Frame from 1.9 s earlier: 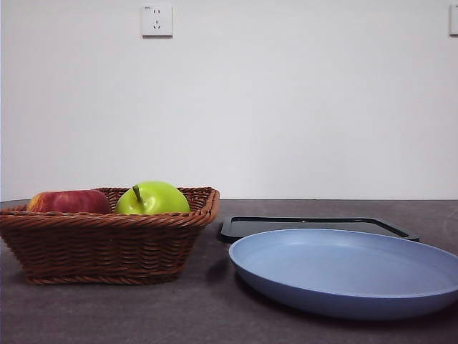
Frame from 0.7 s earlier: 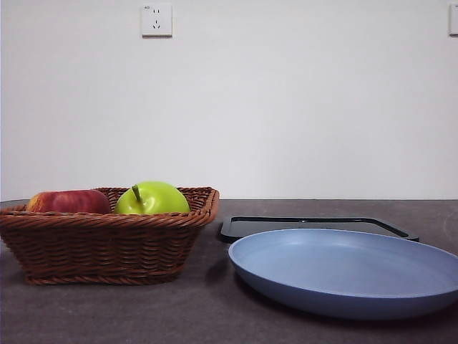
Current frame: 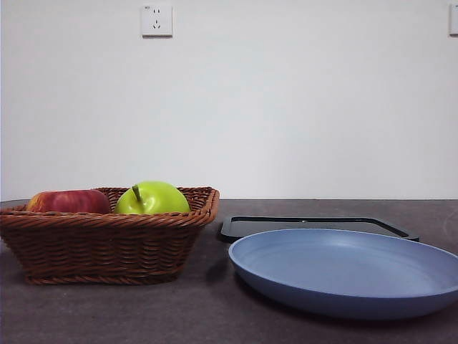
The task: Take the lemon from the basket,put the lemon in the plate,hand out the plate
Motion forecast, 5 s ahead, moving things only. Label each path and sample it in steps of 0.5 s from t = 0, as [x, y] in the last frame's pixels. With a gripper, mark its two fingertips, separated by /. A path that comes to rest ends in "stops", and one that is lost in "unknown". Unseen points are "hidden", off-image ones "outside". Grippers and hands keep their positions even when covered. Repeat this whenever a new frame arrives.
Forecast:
blue plate: [348, 272] [348, 272] [346, 272] [346, 269] [351, 228] [359, 163] [362, 151] [358, 175] [355, 192] [354, 190] [348, 185]
yellow lemon: hidden hidden hidden hidden hidden hidden hidden hidden [276, 75] [344, 136] [351, 152]
left gripper: outside [39, 94]/[45, 89] [32, 106]/[59, 79] [31, 112]/[71, 69] [56, 103]/[96, 55] [97, 144]/[144, 121] [112, 202]/[158, 195] [160, 125]/[207, 112] [249, 86]/[311, 72] [311, 142]/[387, 140] [310, 169]/[396, 162]
right gripper: outside outside outside [422, 262]/[432, 276] [435, 214]/[444, 228] [448, 152]/[455, 167] [452, 142]/[457, 157] [447, 166]/[454, 182] [443, 184]/[451, 200] [442, 183]/[450, 199] [437, 178]/[445, 195]

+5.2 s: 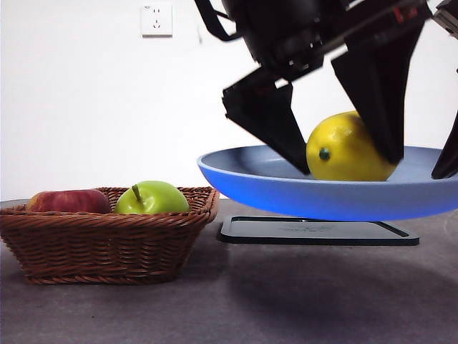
blue plate: [346, 182] [346, 182] [326, 172] [319, 210] [321, 219] stops
yellow lemon: [353, 149] [353, 153] [329, 155] [321, 196] [325, 206] stops
left gripper: [307, 173]/[397, 161] [248, 49]/[316, 5] outside outside outside outside outside [33, 42]/[39, 34] [33, 22]/[39, 14] [26, 24]/[32, 17] outside
right gripper: [434, 176]/[442, 193] [432, 175]/[438, 189] [387, 168]/[391, 178] [373, 207]/[378, 214] [388, 177]/[395, 183] [409, 110]/[417, 113] outside outside outside outside outside

